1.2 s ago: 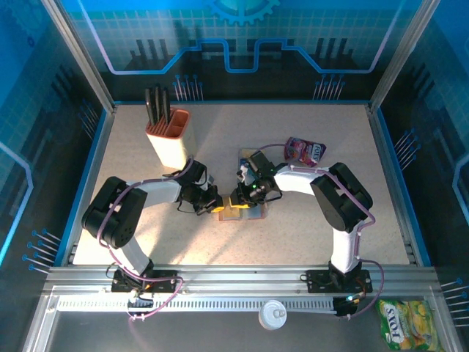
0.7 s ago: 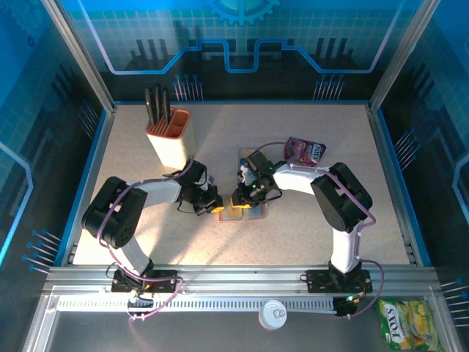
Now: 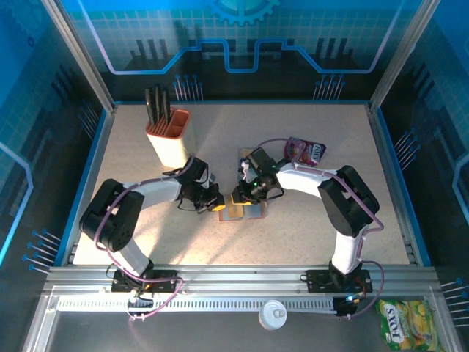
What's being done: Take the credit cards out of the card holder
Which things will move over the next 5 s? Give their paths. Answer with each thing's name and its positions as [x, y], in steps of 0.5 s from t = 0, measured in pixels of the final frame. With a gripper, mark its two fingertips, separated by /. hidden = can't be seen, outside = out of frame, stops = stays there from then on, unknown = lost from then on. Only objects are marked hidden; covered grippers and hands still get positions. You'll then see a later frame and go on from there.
gold credit card: [234, 206] [235, 206] [235, 206] [235, 206] [235, 207] [237, 205] [240, 203] [243, 201] [246, 187] [249, 169] [254, 146]
robot's right gripper: [234, 203]/[240, 203] [235, 202]/[241, 203] [235, 203]/[242, 204] [236, 206]/[244, 207] [236, 206]/[241, 206] [239, 206]/[241, 206] [243, 204]/[244, 204] [246, 203]/[246, 203] [249, 186]/[249, 185] [251, 168]/[251, 168] [256, 145]/[256, 145]

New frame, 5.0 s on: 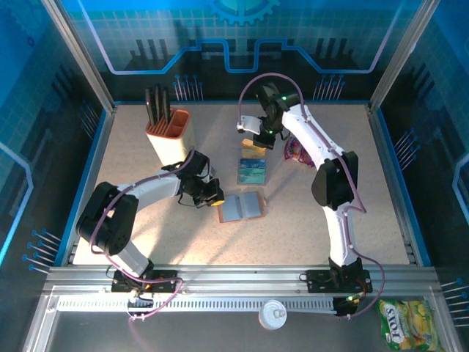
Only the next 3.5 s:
robot's left gripper: [223, 201]/[223, 201] [222, 202]/[222, 202] [221, 203]/[221, 203] [219, 209]/[219, 208] [205, 205]/[213, 201] [165, 191]/[187, 182] [138, 181]/[164, 174] [140, 169]/[165, 164]
robot's right gripper: [256, 145]/[256, 145] [258, 151]/[258, 151] [258, 151]/[259, 147] [252, 152]/[254, 148] [259, 177]/[267, 170] [279, 179]/[302, 170] [302, 169]/[327, 165] [305, 169]/[330, 167]

